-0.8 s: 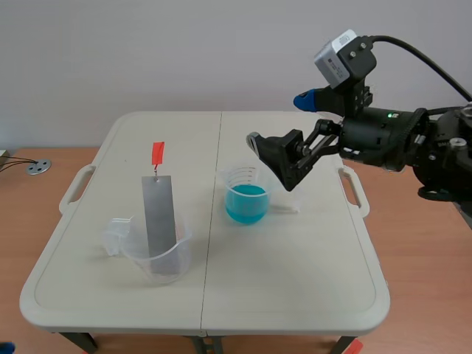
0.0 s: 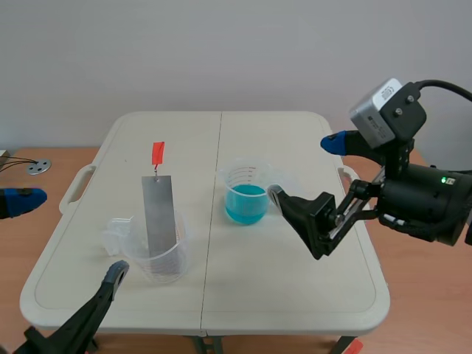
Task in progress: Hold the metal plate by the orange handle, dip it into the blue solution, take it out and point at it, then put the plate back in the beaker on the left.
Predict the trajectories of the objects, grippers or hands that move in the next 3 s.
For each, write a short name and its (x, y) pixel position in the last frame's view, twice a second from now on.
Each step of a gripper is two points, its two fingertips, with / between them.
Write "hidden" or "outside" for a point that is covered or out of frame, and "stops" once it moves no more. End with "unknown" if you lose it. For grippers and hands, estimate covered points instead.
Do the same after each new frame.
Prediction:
robot's left gripper: (41, 205)/(115, 264) (58, 196)/(127, 258) stops
robot's right gripper: (280, 186)/(329, 145) (297, 199)/(350, 156) (298, 212)/(353, 168) (291, 224)/(350, 174) (290, 230)/(350, 179) stops

